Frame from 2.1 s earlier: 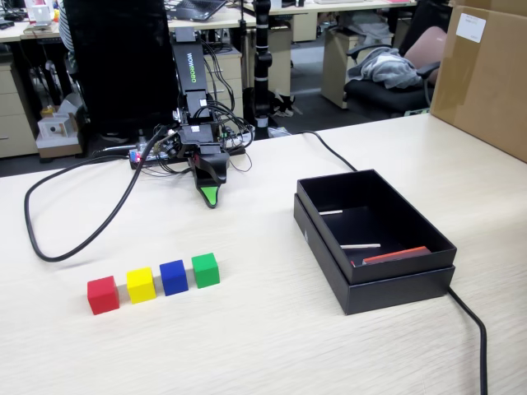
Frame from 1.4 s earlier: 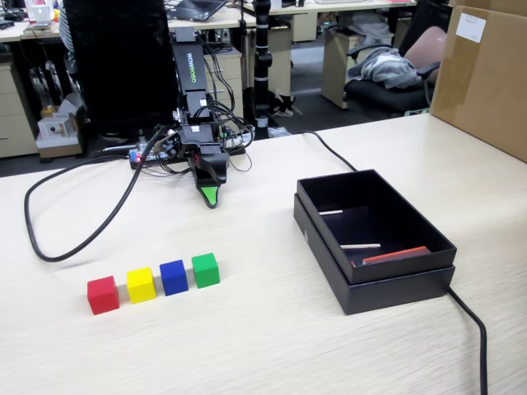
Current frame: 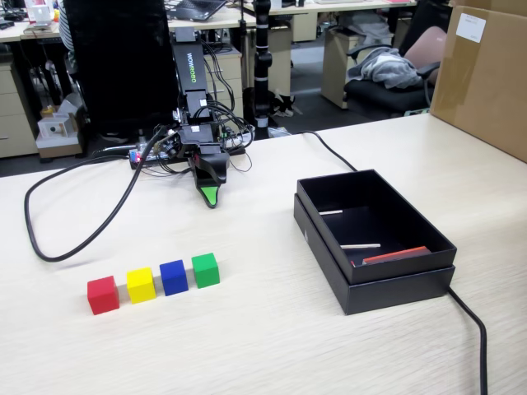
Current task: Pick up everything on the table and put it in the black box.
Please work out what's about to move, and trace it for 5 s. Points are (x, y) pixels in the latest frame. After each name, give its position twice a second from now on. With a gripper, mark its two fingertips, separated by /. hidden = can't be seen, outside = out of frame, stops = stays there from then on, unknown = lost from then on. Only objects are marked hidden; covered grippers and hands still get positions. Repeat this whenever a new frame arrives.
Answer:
red cube: (103, 295) (103, 295) (103, 295) (103, 295) (103, 295) (103, 295) (103, 295) (103, 295) (106, 274) (186, 193) (277, 155)
black robot gripper: (212, 207)/(221, 183) (212, 207)/(221, 183) (212, 207)/(221, 183) (211, 205)/(220, 186) (198, 201)/(201, 194) (150, 216)/(142, 223) (104, 263)/(93, 282) (104, 283)/(90, 306) (106, 272)/(93, 293) (182, 197)/(181, 210) (268, 164)/(279, 169)

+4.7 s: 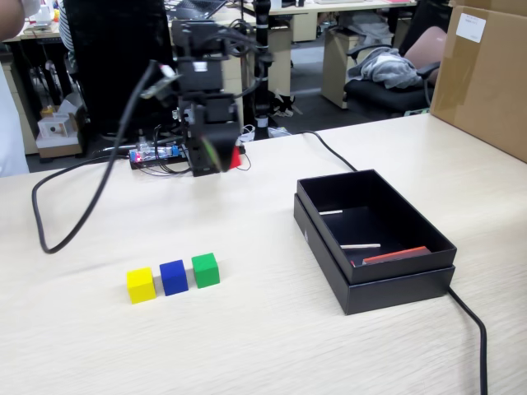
red cube: (226, 156) (312, 155) (325, 211) (328, 222) (330, 230) stops
yellow cube: (141, 285) (141, 285) (141, 285) (141, 285) (141, 285) (141, 285) (141, 285) (132, 274) (228, 179) (324, 178) (348, 216)
black robot gripper: (220, 162)/(225, 170) (301, 165)/(315, 169) (312, 184)/(330, 185) (248, 177)/(259, 177) (190, 182)/(193, 185) (152, 241)/(147, 253) (137, 279)/(128, 298) (132, 275)/(124, 293) (224, 184)/(231, 194) (314, 184)/(329, 191) (314, 193)/(334, 199)

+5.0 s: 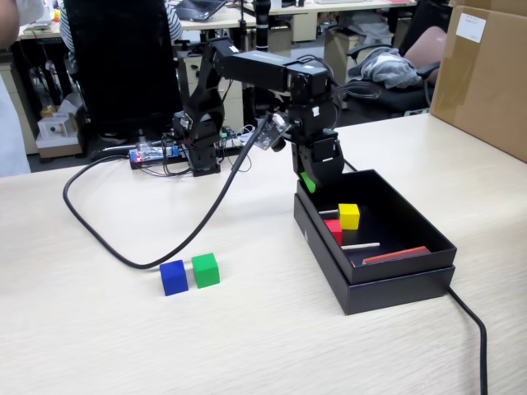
blue cube: (174, 277) (174, 277) (172, 278) (169, 279) (166, 281) (219, 198) (330, 181) (331, 207) (322, 211) stops
black robot gripper: (314, 193)/(334, 199) (223, 194)/(228, 202) (181, 213)/(180, 224) (173, 244)/(169, 259) (165, 276)/(159, 294) (214, 197)/(216, 206) (320, 179)/(335, 187) (311, 197)/(328, 206) (245, 189)/(255, 198) (205, 231)/(208, 245) (200, 267)/(201, 287)

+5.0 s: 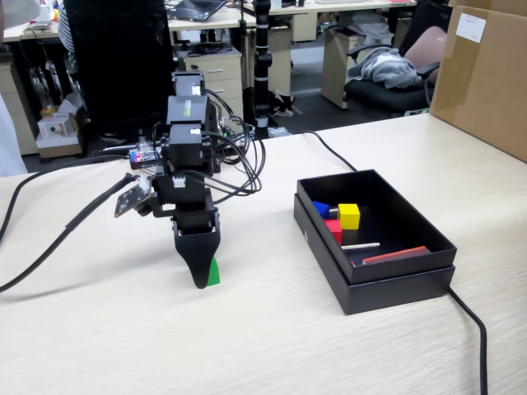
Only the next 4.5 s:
green cube: (206, 270) (203, 272) (284, 178) (330, 194) (332, 204) stops
black robot gripper: (200, 267)/(201, 287) (197, 267)/(196, 285) (273, 178)/(285, 185) (320, 194)/(334, 202) (308, 193)/(326, 199) (239, 147)/(247, 131) (210, 165)/(216, 140) (210, 189)/(216, 164) (211, 205)/(218, 180) (212, 206)/(221, 182)

